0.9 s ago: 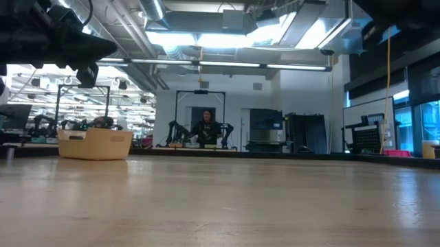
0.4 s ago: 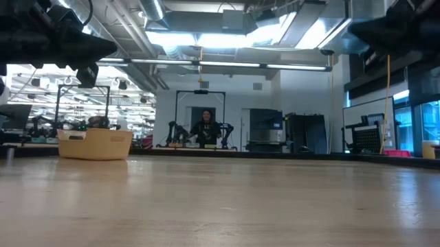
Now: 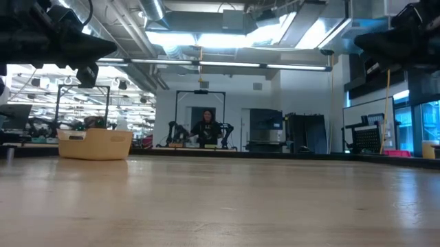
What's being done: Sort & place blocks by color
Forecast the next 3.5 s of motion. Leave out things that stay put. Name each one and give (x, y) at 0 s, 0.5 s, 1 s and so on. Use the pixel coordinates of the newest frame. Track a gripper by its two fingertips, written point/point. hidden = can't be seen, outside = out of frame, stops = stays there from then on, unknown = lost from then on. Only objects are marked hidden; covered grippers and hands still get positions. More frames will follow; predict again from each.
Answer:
robot's right gripper: (352, 41)/(352, 41) (355, 57)/(354, 57) stops

